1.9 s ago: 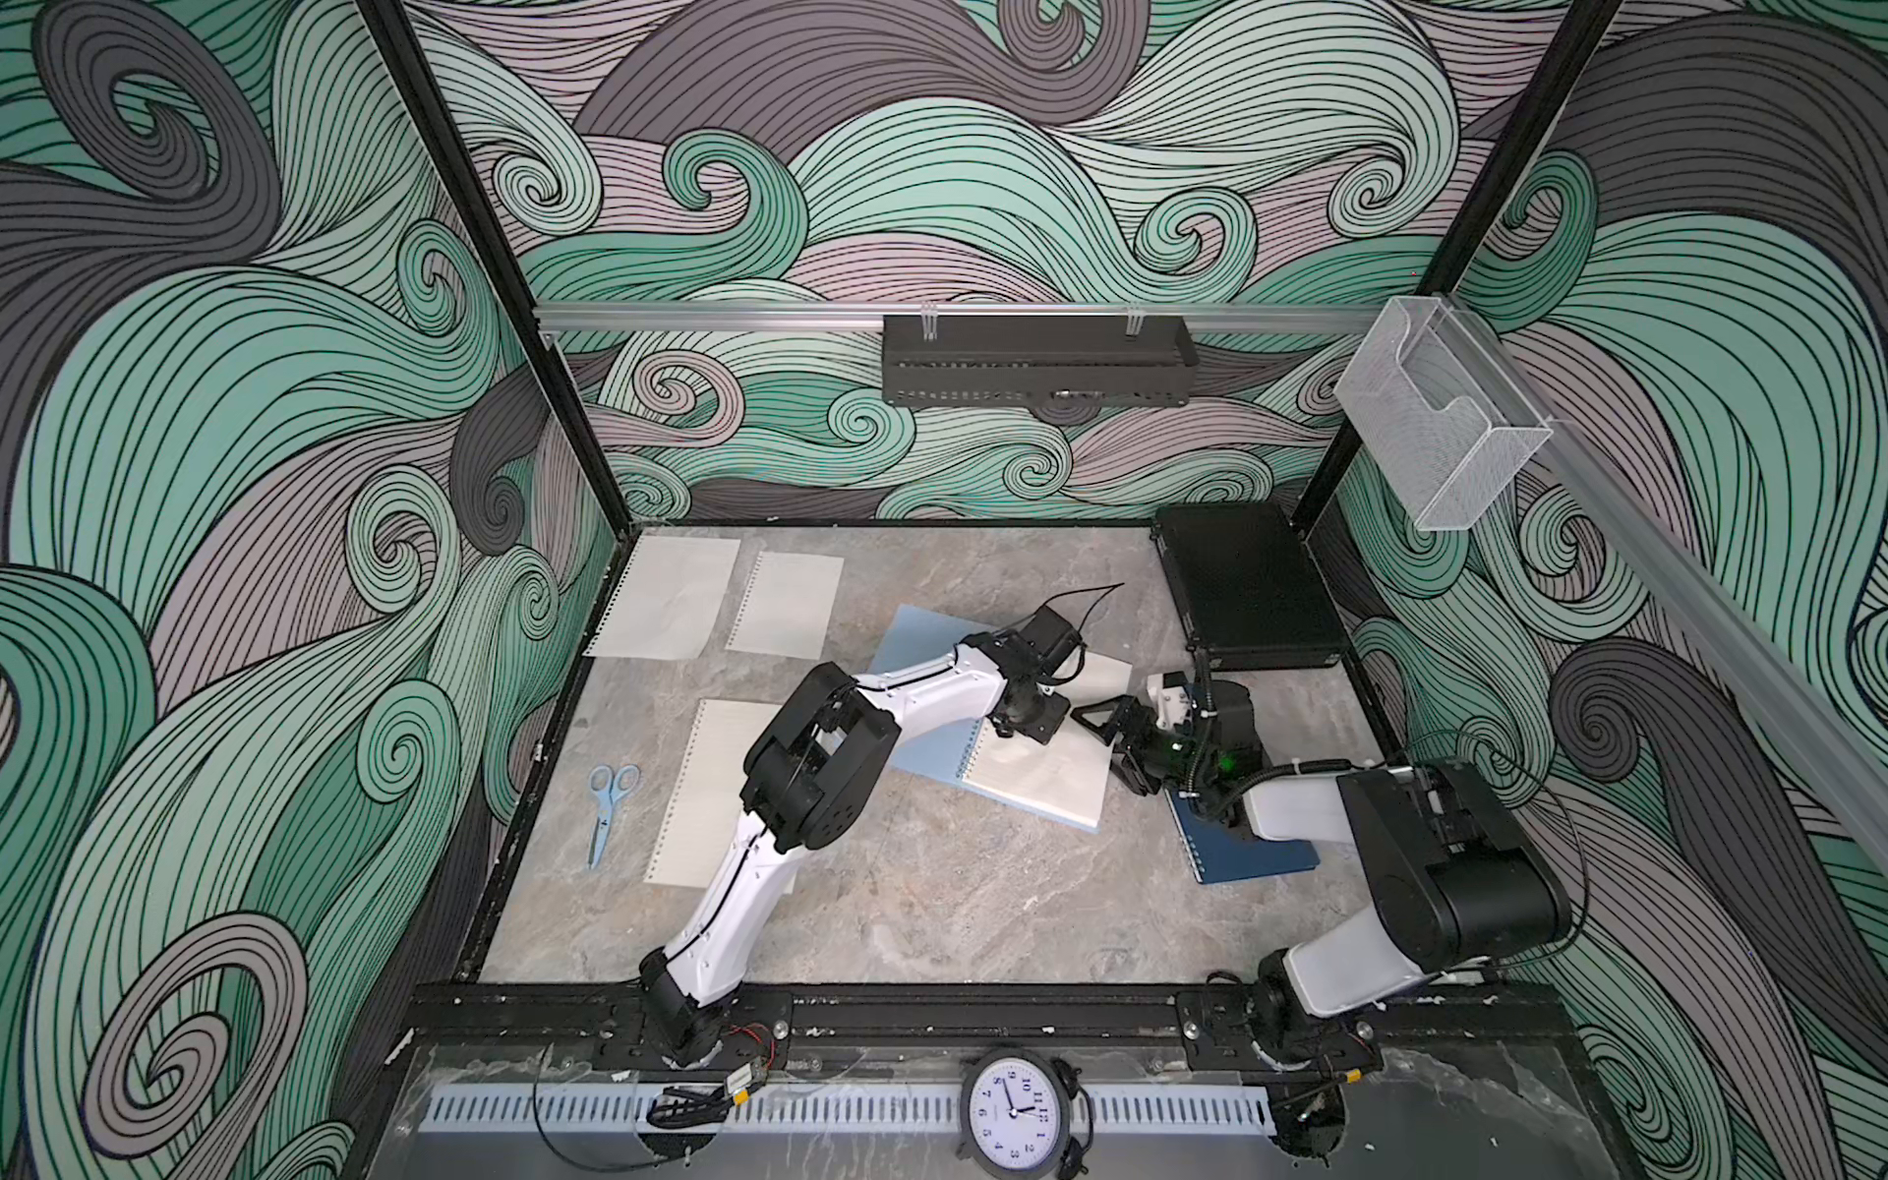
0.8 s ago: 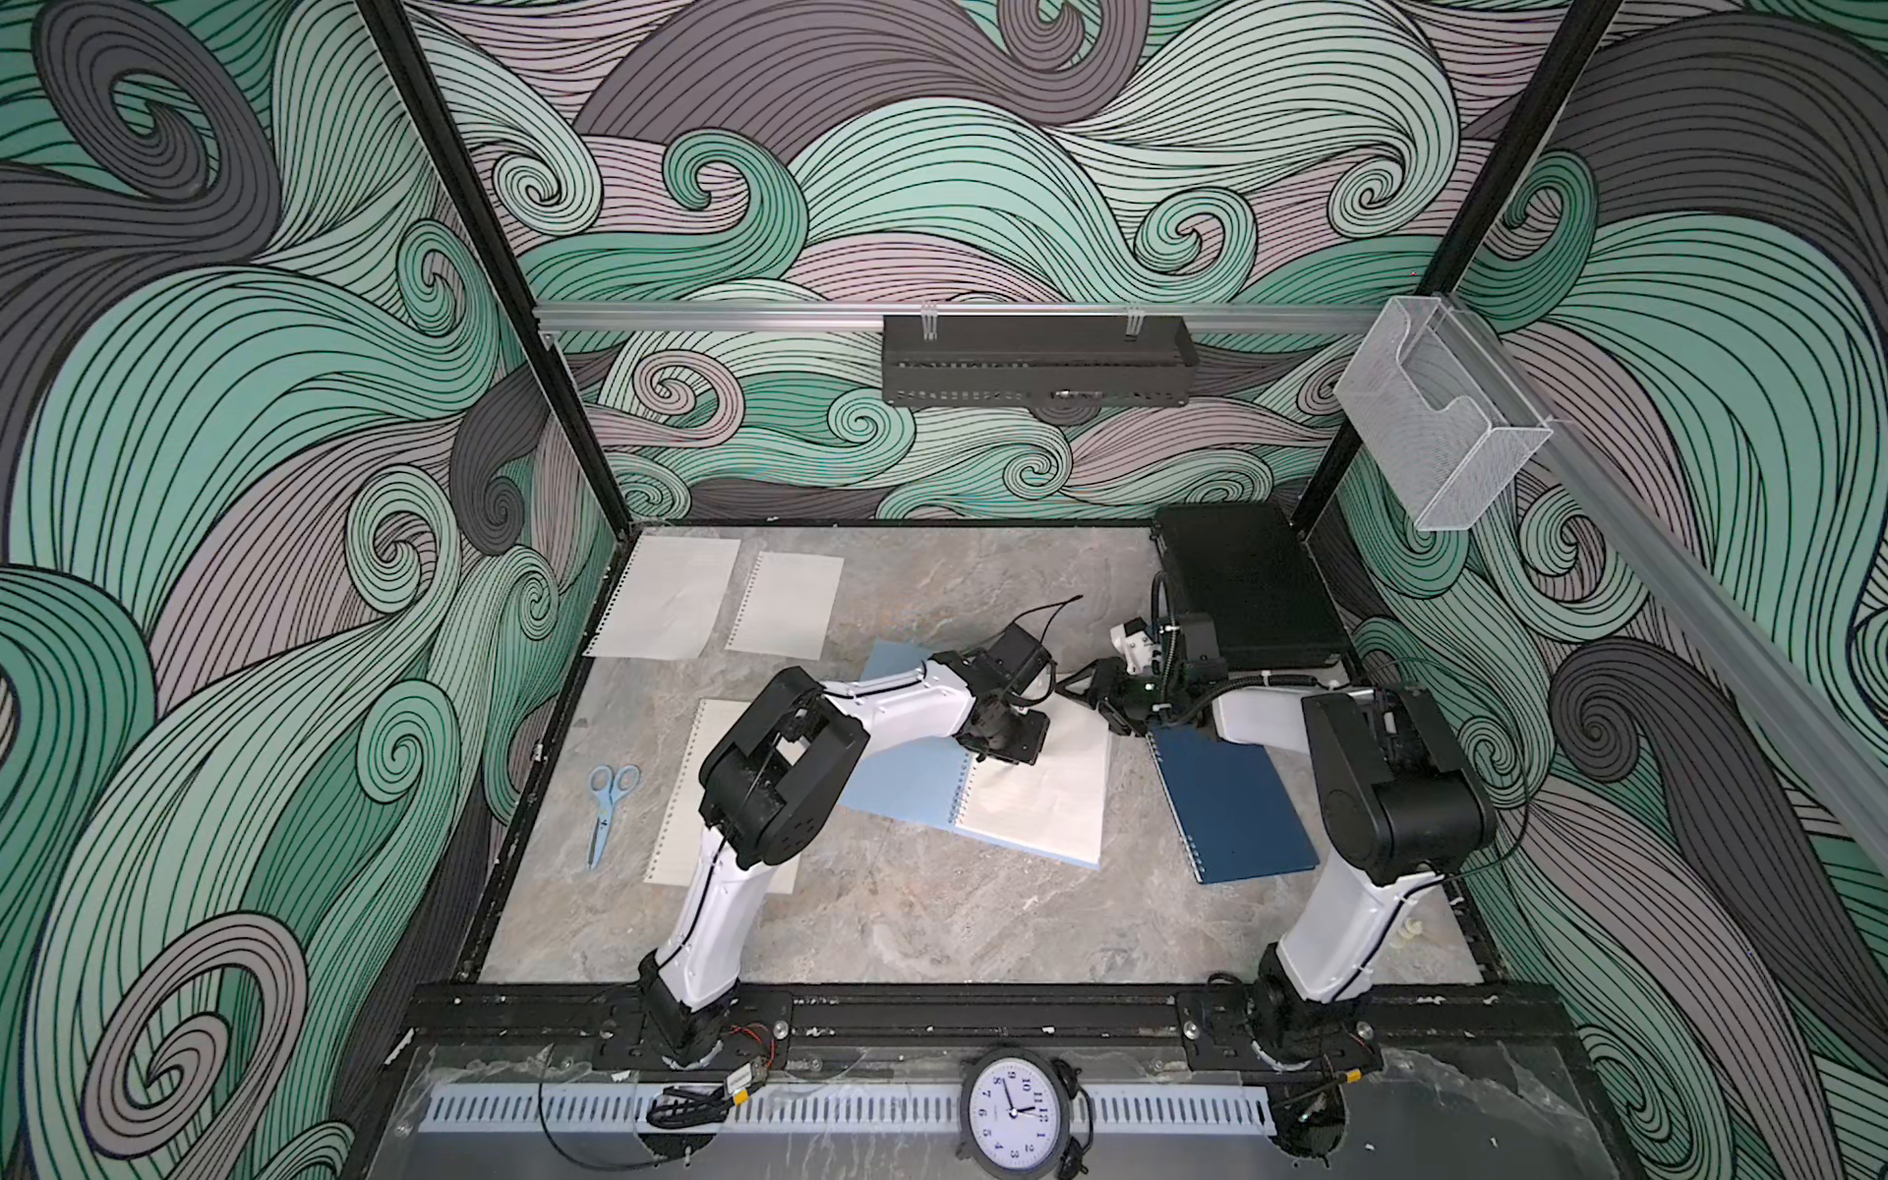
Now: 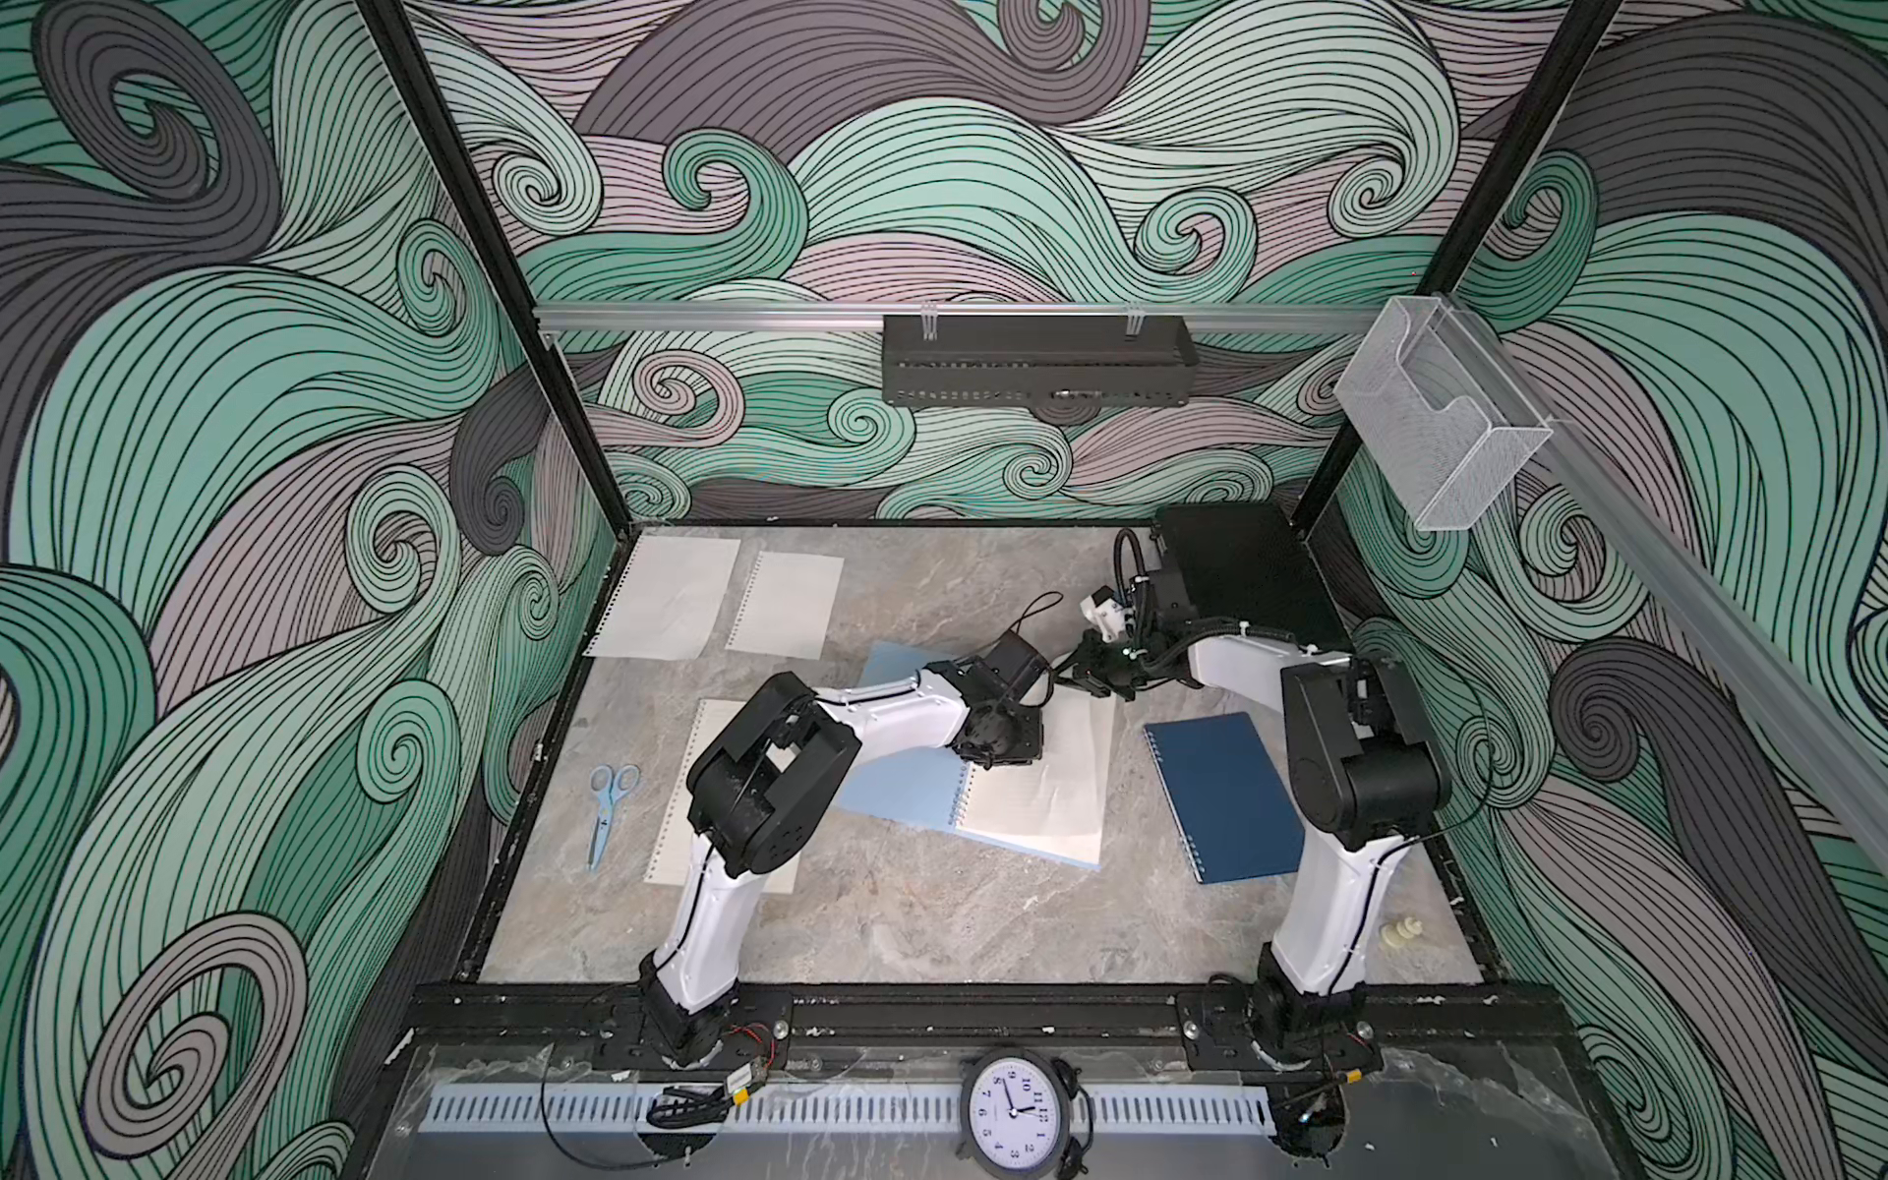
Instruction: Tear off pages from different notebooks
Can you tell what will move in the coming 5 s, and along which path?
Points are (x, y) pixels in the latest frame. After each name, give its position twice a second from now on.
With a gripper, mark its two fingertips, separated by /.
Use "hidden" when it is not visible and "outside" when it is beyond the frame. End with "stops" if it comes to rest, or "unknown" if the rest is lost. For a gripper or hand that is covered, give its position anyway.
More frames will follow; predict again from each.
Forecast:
cream notebook page: (1038, 770) (1038, 767) (1038, 767) (1050, 761) (1050, 761) (1049, 761) (1046, 761) (1039, 764) (1011, 791) (948, 840) (923, 917)
robot's left gripper: (1018, 753)/(1033, 753) (964, 715)/(996, 715) (964, 788)/(996, 788) (984, 794)/(1016, 792) (965, 673)/(996, 669) (949, 690)/(971, 690) (933, 669)/(955, 672) (924, 681)/(945, 684) stops
robot's right gripper: (1052, 677)/(1053, 677) (1066, 693)/(1068, 693) (1065, 687)/(1067, 688) (1064, 683)/(1066, 683) (1060, 678)/(1070, 681) (1058, 683)/(1060, 683) (1035, 674)/(1037, 674) (1023, 684)/(1025, 683) (963, 741)/(964, 739) (896, 875)/(897, 872) (910, 977)/(911, 974)

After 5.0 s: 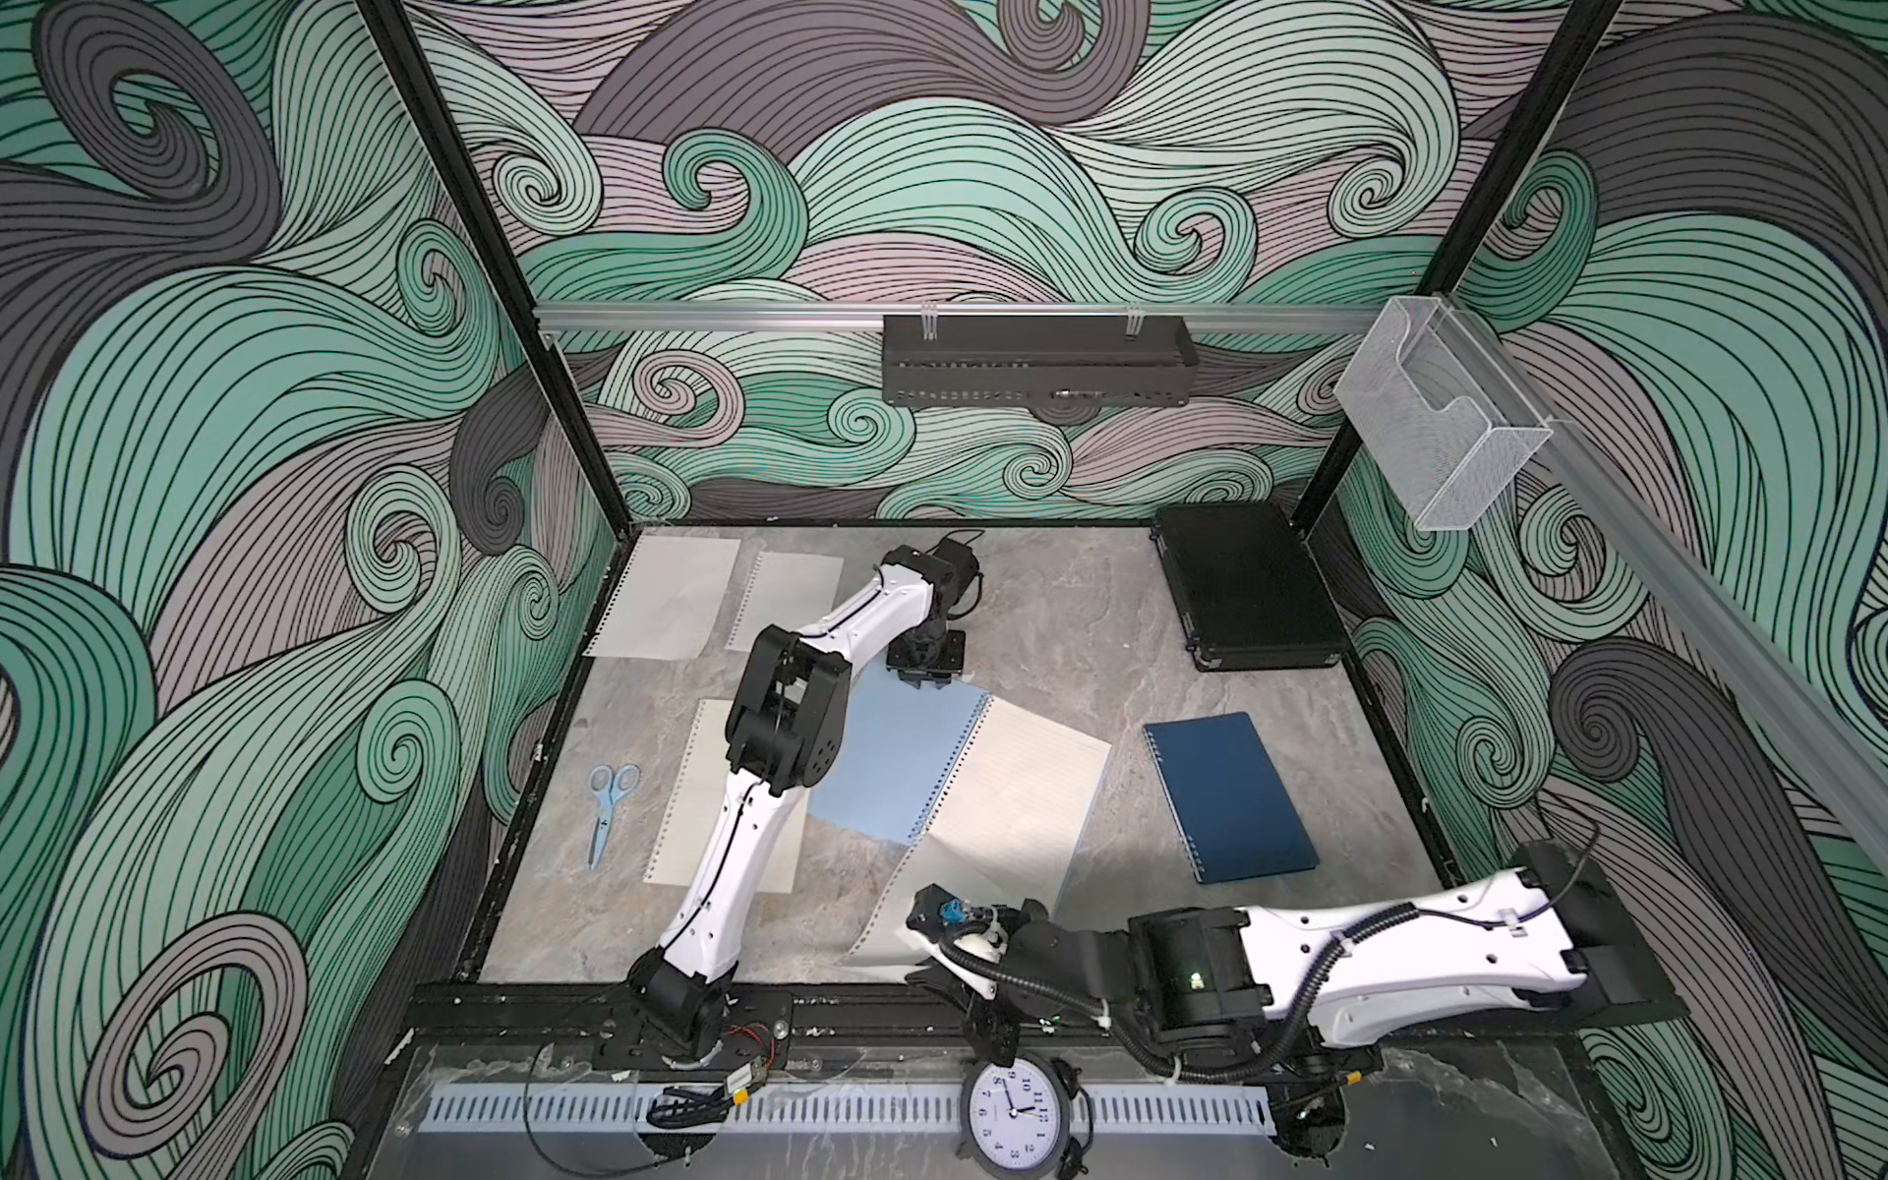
cream notebook page: (926, 909) (879, 1030) (1000, 821) (1068, 637) (1033, 558) (1028, 588) (1037, 602) (1047, 595) stops
robot's left gripper: (923, 691)/(940, 692) (924, 696)/(941, 696) (933, 684)/(959, 682) (860, 620)/(889, 613) (869, 678)/(897, 671) (899, 696)/(926, 691) (921, 744)/(950, 741) (921, 767)/(950, 765) (923, 790)/(954, 789) (922, 825)/(955, 826) (938, 850)/(972, 852)
robot's right gripper: (908, 981)/(909, 978) (929, 1023)/(930, 1020) (1074, 712)/(1076, 711) (1062, 567)/(1063, 567) (1064, 459)/(1066, 459) (1101, 540)/(1102, 541) (1121, 566)/(1123, 568) (1119, 573)/(1121, 575) (1117, 565)/(1132, 586) (1127, 559)/(1158, 599) (1127, 560)/(1173, 600)

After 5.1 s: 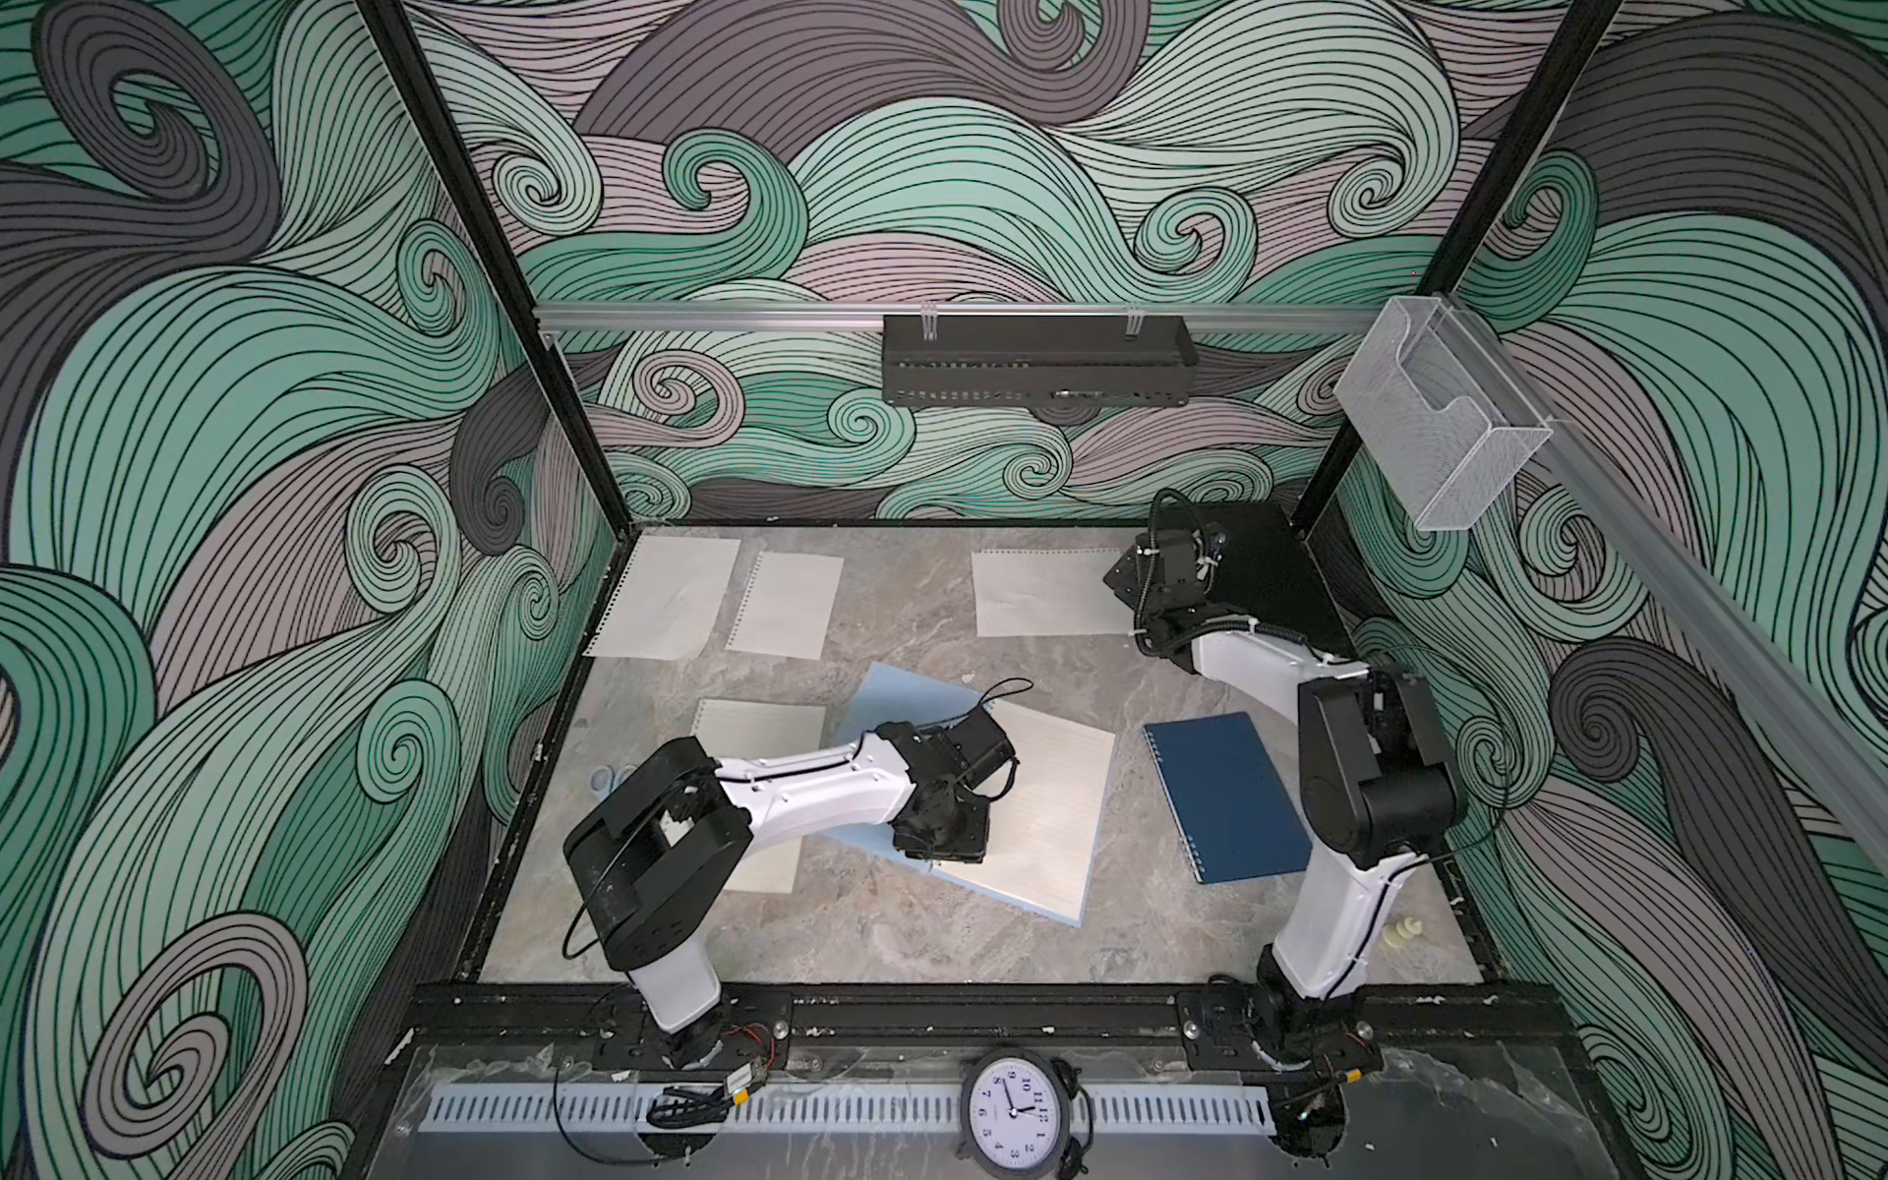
light blue spiral notebook: (962, 788) (962, 788) (962, 788) (962, 788) (964, 785) (967, 783) (971, 780) (977, 775) (981, 765) stops
robot's left gripper: (943, 850)/(977, 851) (898, 854)/(945, 838) (883, 881)/(917, 843) (894, 878)/(919, 832) (920, 852)/(934, 803) (927, 838)/(942, 796) (941, 823)/(959, 799) (928, 822)/(963, 794) (904, 801)/(937, 773) (919, 785)/(928, 779) (928, 782)/(933, 779)
robot's right gripper: (1132, 561)/(1180, 600) (1104, 575)/(1165, 598) (1021, 649)/(1074, 643) (1013, 701)/(1062, 692) (1018, 727)/(1066, 721) (1027, 728)/(1075, 723) (1038, 730)/(1086, 725) (1048, 733)/(1095, 728) (1055, 737)/(1100, 732) stops

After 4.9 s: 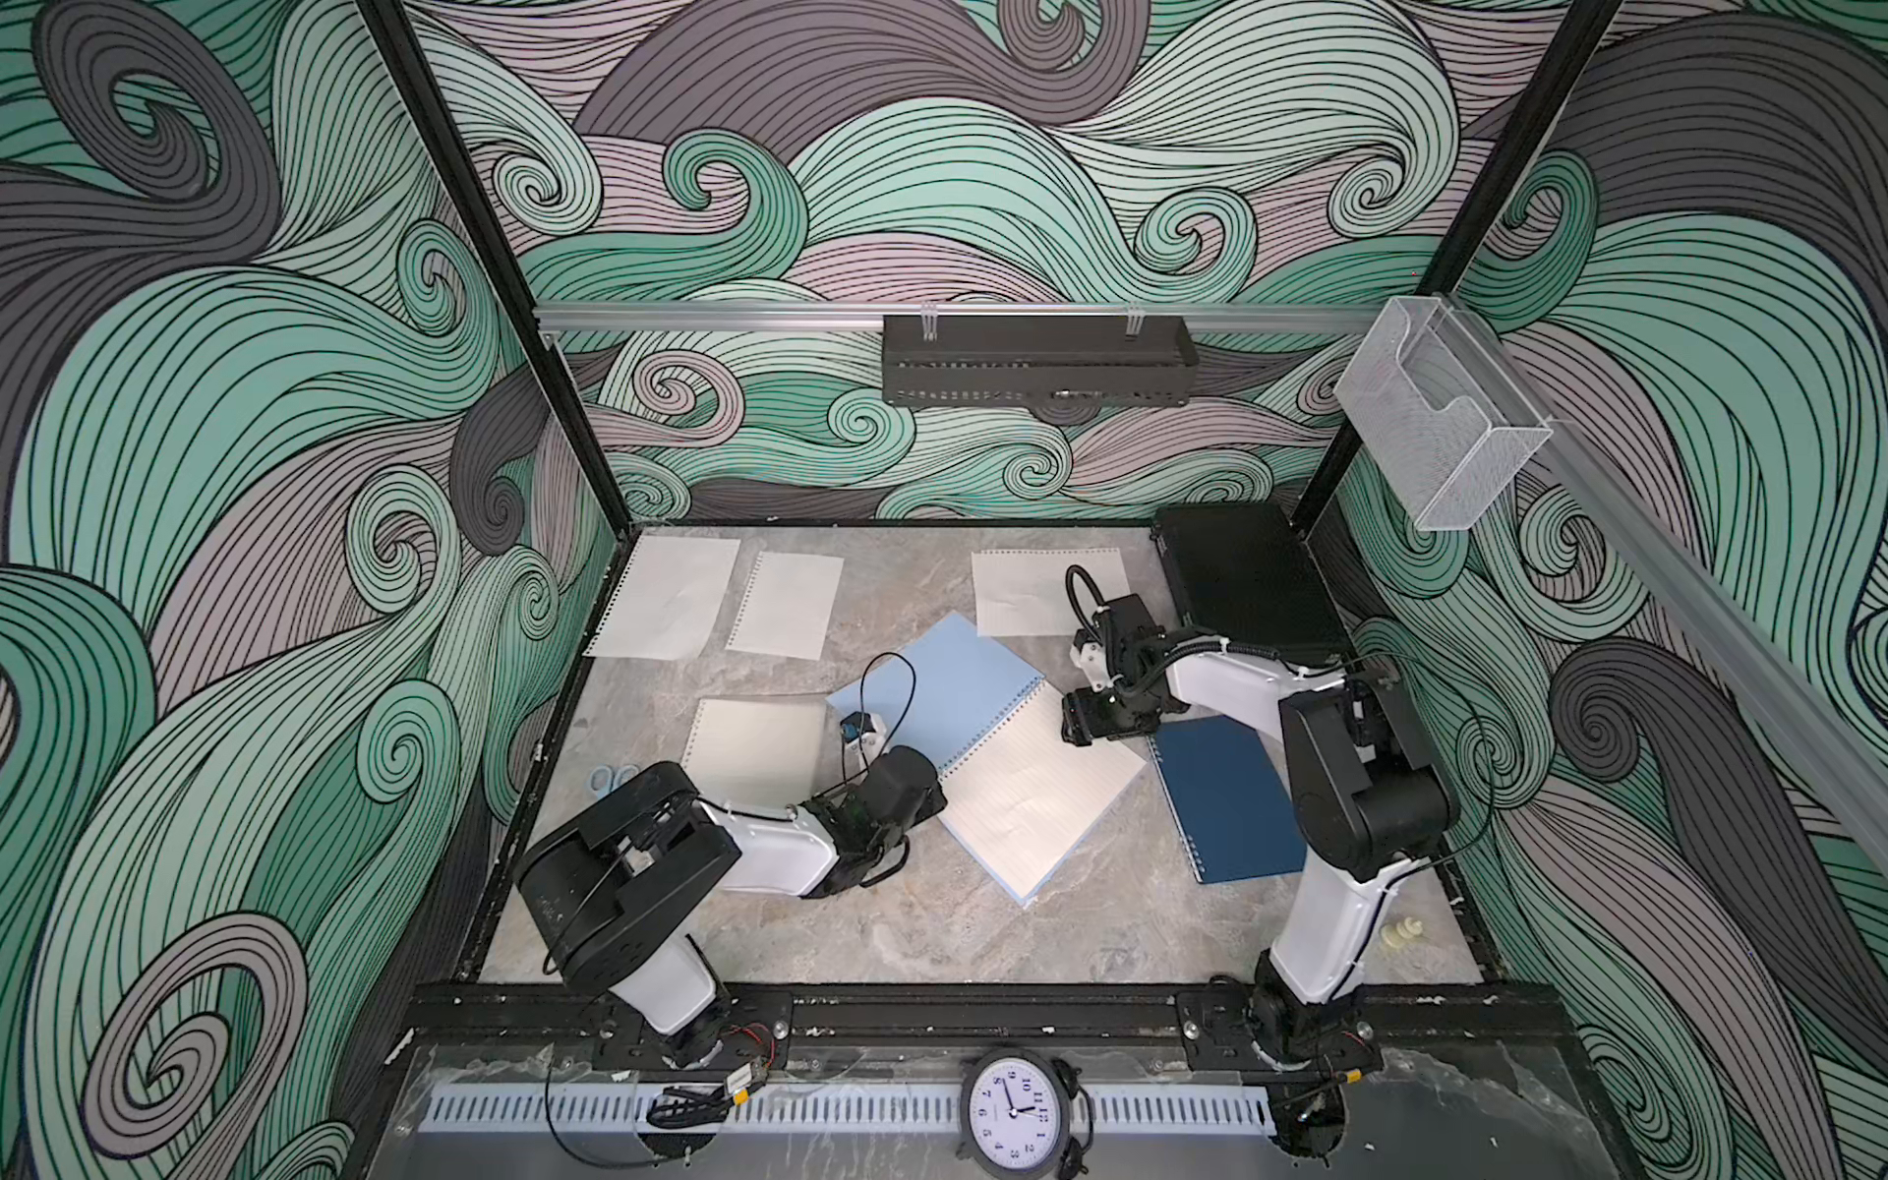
light blue spiral notebook: (988, 755) (988, 764) (990, 768) (1006, 766) (1006, 771) (1006, 773) (1006, 773) (1020, 791) (1043, 801) (1070, 797) (1096, 794)
robot's left gripper: (927, 777)/(933, 774) (936, 802)/(941, 800) (937, 807)/(944, 806) (966, 831)/(972, 833) (948, 828)/(954, 830) (950, 828)/(956, 830) (949, 830)/(955, 832) (917, 817)/(958, 827) (849, 807)/(896, 812) (859, 773)/(910, 776) (897, 769)/(943, 769)
robot's right gripper: (1064, 740)/(1107, 733) (1061, 741)/(1103, 734) (1043, 738)/(1084, 731) (1024, 730)/(1067, 726) (1015, 659)/(1061, 651) (924, 716)/(973, 685) (911, 729)/(921, 722) (935, 732)/(937, 731) (992, 758)/(994, 757) (1092, 806)/(1109, 808) (1129, 812)/(1212, 822)

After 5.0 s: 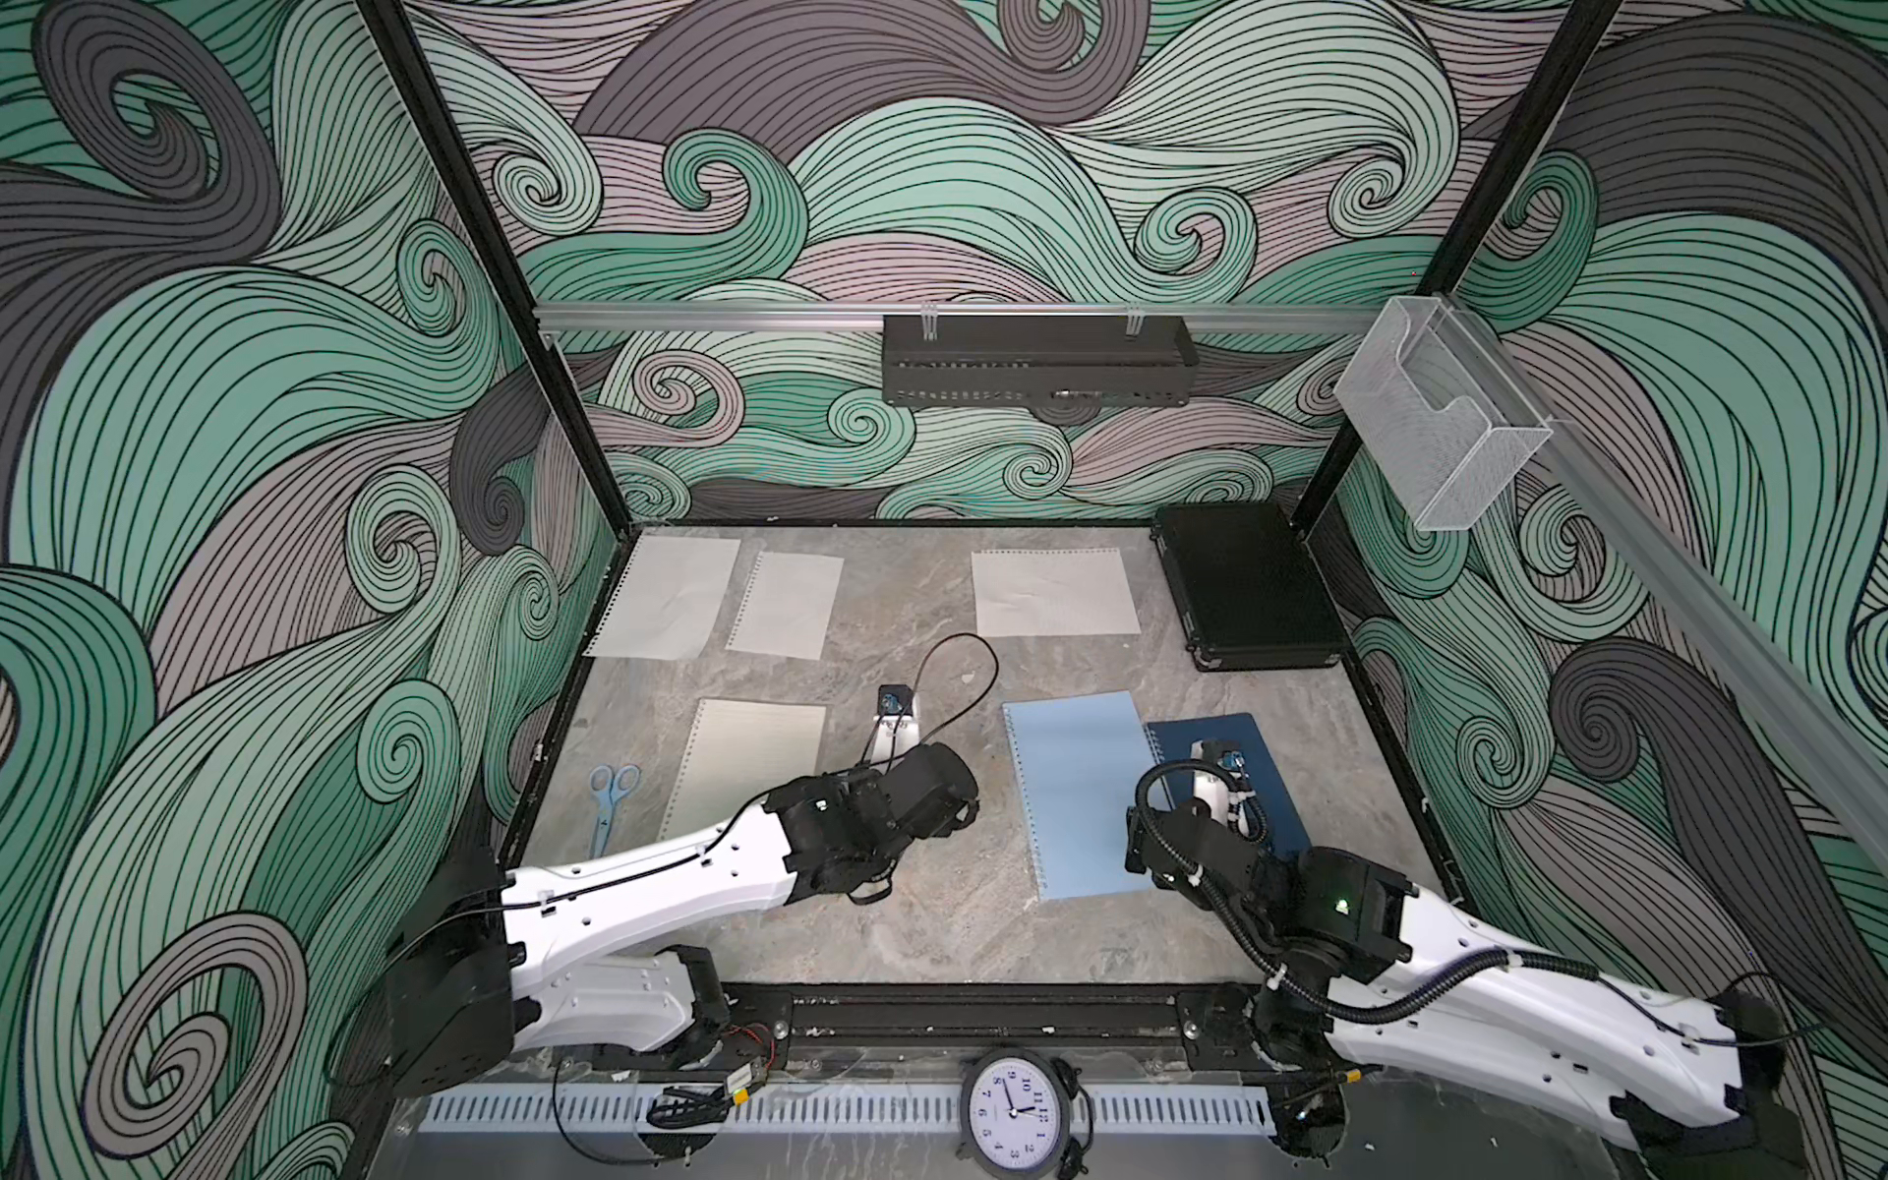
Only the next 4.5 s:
robot's left gripper: (899, 769)/(946, 769) (864, 757)/(935, 753) (797, 664)/(873, 660) (650, 705)/(727, 684) (665, 702)/(733, 683) (698, 692)/(763, 685) stops
robot's right gripper: (1131, 812)/(1214, 821) (1121, 794)/(1202, 798) (1184, 690)/(1260, 711) (1234, 680)/(1304, 706) (1198, 676)/(1262, 688) (1163, 679)/(1230, 678) stops

